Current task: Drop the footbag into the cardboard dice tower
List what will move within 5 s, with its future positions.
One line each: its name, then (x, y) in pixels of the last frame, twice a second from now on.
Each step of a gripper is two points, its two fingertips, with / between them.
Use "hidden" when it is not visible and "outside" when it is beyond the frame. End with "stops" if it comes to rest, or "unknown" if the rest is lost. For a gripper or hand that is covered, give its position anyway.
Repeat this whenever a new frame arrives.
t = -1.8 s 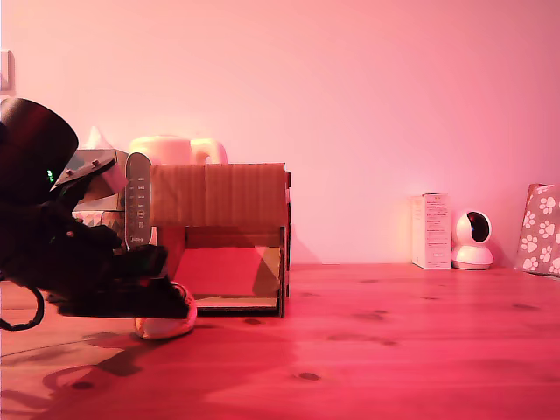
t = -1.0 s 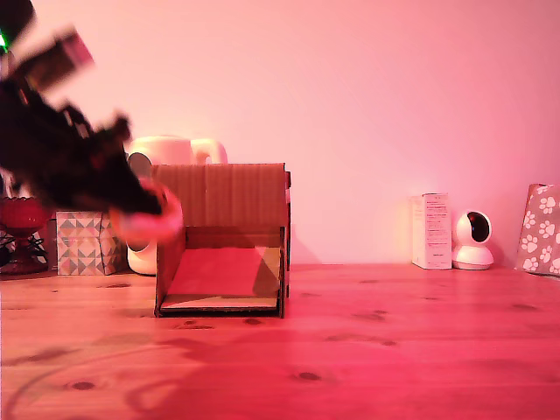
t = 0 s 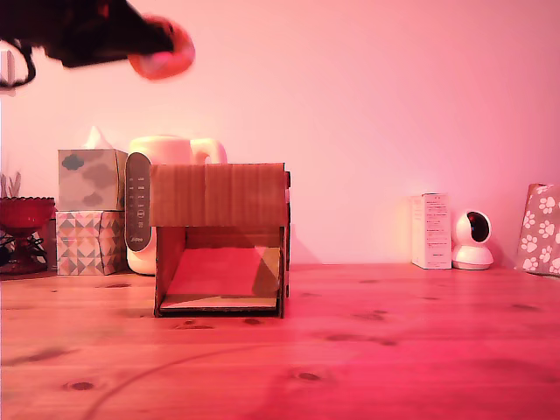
yellow and white footbag: (162, 48) (199, 58) (220, 138) (213, 164) (178, 309) stops
gripper: (164, 48)/(169, 45) (206, 59)/(210, 57) (226, 141)/(230, 139) (207, 135)/(236, 130) (201, 111)/(224, 105) (212, 81)/(212, 81) (174, 117)/(174, 117) (110, 189)/(111, 189) (97, 217)/(98, 217) (114, 208)/(125, 203) (122, 239)/(168, 228)

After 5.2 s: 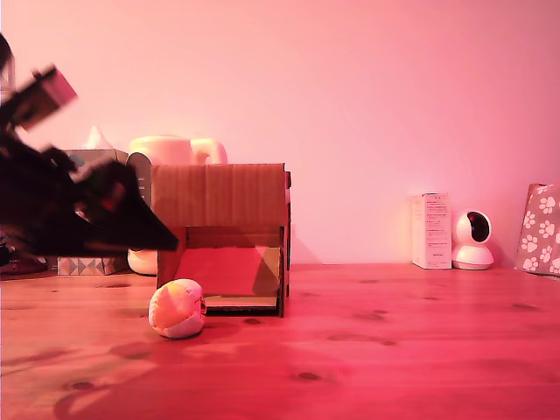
yellow and white footbag: (178, 309) (178, 309) (177, 307) (165, 256) (157, 105) (180, 69) (211, 81) (230, 182) (243, 274) (251, 304) (251, 304)
gripper: (133, 251)/(180, 243) (157, 284)/(203, 279) (177, 308)/(212, 305) (186, 265)/(191, 263) (175, 106)/(179, 103) (178, 48)/(182, 46) (225, 76)/(229, 74) (234, 125)/(238, 124) (214, 133)/(252, 120) (224, 95)/(228, 92) (194, 90)/(194, 90)

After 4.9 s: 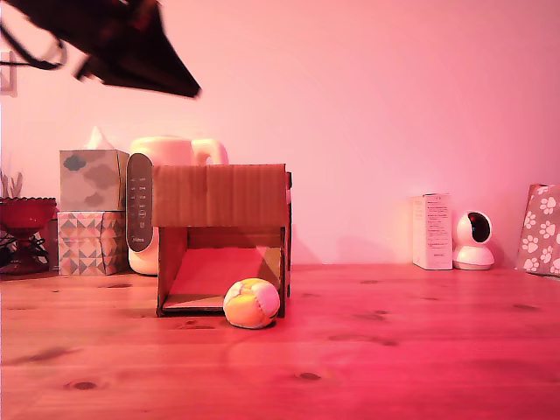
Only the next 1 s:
gripper: (204, 97)/(205, 97) (148, 135)/(148, 135) (57, 141)/(57, 140)

